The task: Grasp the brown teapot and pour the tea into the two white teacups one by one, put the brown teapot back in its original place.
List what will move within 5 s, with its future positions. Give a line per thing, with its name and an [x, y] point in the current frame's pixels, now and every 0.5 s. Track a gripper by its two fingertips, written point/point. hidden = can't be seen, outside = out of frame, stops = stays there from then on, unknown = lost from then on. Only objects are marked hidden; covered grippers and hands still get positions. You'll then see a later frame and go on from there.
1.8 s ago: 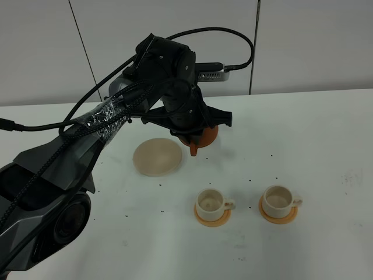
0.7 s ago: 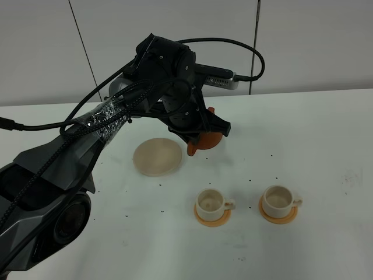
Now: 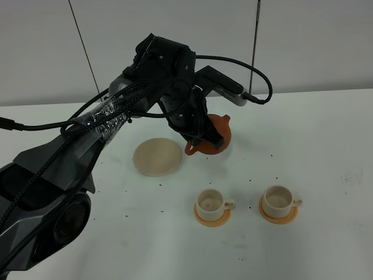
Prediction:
brown teapot: [210, 135] [216, 123] [233, 127] [250, 131] [260, 140] [259, 149] [258, 152] [255, 153] [250, 152] [248, 155] [247, 162]
black robot gripper: [191, 143]/[195, 146] [192, 129]/[196, 132] [208, 130]/[211, 134] [223, 132]/[226, 136] [233, 135]/[234, 141] [233, 141]/[232, 146] [232, 141]/[230, 146] [228, 140]/[227, 145] [224, 139]/[222, 145] [222, 142]/[220, 147] [222, 148]/[220, 153]

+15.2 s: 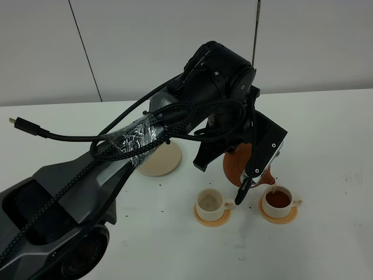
brown teapot: [247, 164] [248, 165] [249, 165] [251, 166] [255, 167] [254, 164] [254, 161] [258, 160] [260, 158] [250, 144] [219, 154]
black robot gripper: [231, 143]/[229, 149] [232, 144]/[230, 150] [232, 145]/[231, 150] [234, 147]/[232, 152] [236, 149]/[235, 154] [233, 148]/[231, 154] [229, 147]/[228, 152] [232, 147]/[230, 152] [233, 146]/[231, 151] [222, 132]/[221, 138] [191, 140]/[190, 145]

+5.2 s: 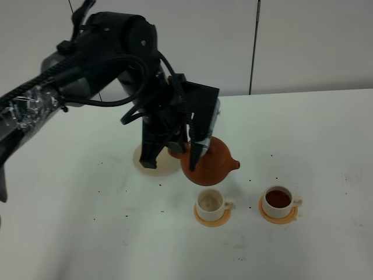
brown teapot: [205, 160] [180, 163] [175, 157] [176, 155] [176, 159] [173, 165] [170, 171] [176, 177] [173, 177] stops
black robot gripper: [177, 145]/[175, 150] [153, 149]/[151, 154] [147, 146]/[145, 151] [147, 145]/[145, 150] [148, 148]/[146, 153] [146, 153]/[145, 159] [145, 156]/[143, 162] [152, 161]/[151, 166] [151, 160]/[149, 166] [151, 158]/[149, 164] [153, 157]/[152, 162]

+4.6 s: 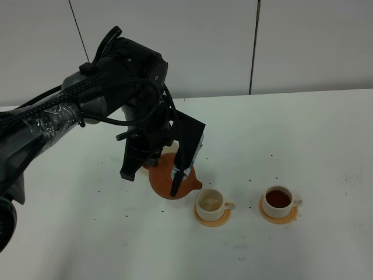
black robot gripper: [152, 158]/[150, 163] [154, 156]/[152, 162] [158, 155]/[156, 160] [161, 155]/[159, 160] [159, 155]/[157, 160] [157, 153]/[156, 159] [161, 153]/[159, 158] [163, 152]/[161, 158] stops

